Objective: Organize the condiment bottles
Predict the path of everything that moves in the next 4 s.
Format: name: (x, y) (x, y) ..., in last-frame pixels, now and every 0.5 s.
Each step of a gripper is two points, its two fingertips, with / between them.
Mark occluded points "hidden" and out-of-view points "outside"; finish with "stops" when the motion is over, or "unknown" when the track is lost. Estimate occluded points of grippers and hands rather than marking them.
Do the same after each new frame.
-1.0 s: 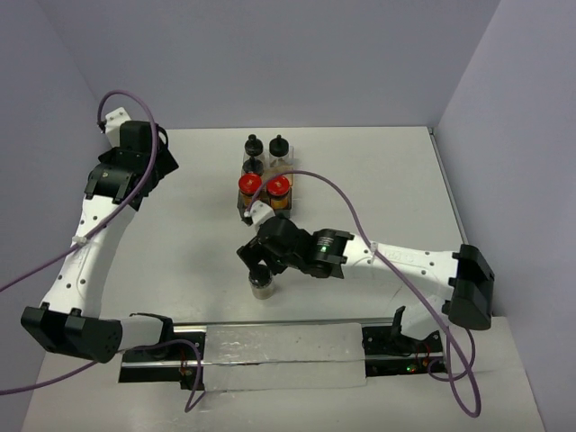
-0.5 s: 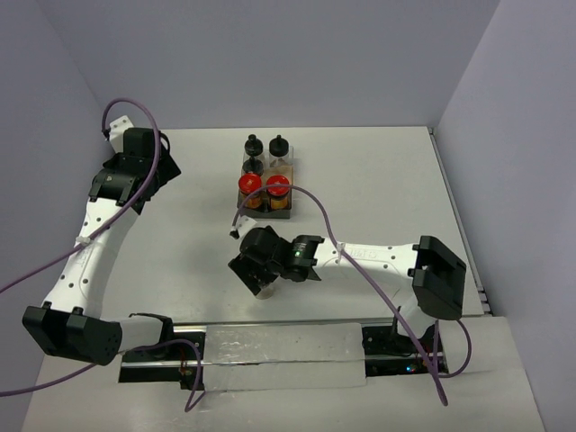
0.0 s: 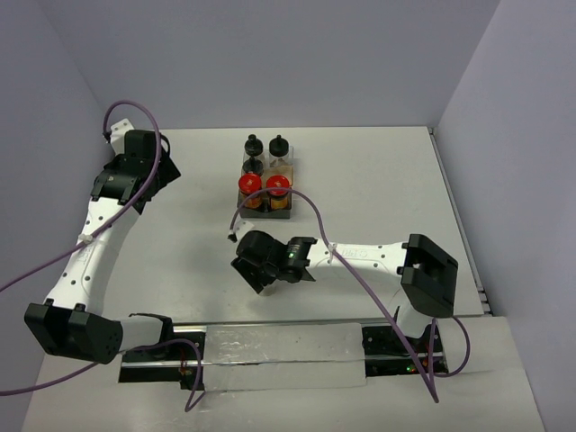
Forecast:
black-capped spice shaker: (261, 282) hidden (273, 179) (275, 150) (281, 153) (277, 162) (279, 170) stops
robot's left gripper: (139, 188)/(167, 172) (137, 198)/(163, 182) (135, 204)/(160, 187) (138, 206)/(162, 189) (139, 211)/(164, 193) stops
robot's right gripper: (252, 281)/(269, 264) (246, 247)/(266, 231) (264, 173)/(289, 165) (262, 141)/(286, 137) (272, 146)/(295, 143) (266, 163)/(287, 159) (271, 167)/(291, 163) (267, 168)/(294, 163) (278, 159)/(308, 155)

